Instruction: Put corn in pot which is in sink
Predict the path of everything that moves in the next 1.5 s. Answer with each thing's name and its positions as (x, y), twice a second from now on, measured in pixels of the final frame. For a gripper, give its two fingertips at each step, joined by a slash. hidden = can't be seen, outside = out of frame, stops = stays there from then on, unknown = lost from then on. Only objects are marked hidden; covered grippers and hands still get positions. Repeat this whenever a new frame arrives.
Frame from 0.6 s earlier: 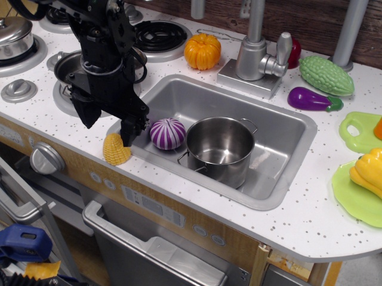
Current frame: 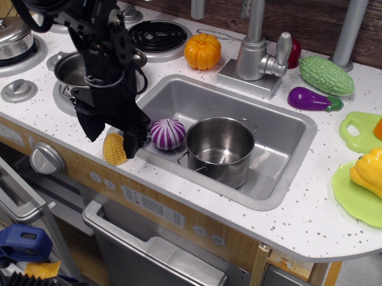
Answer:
yellow toy corn: (116, 149) (116, 148) (115, 145) (156, 120)
black robot gripper: (93, 141)/(130, 158) (98, 146)/(129, 160) (103, 142)/(126, 152) (143, 118)/(168, 128)

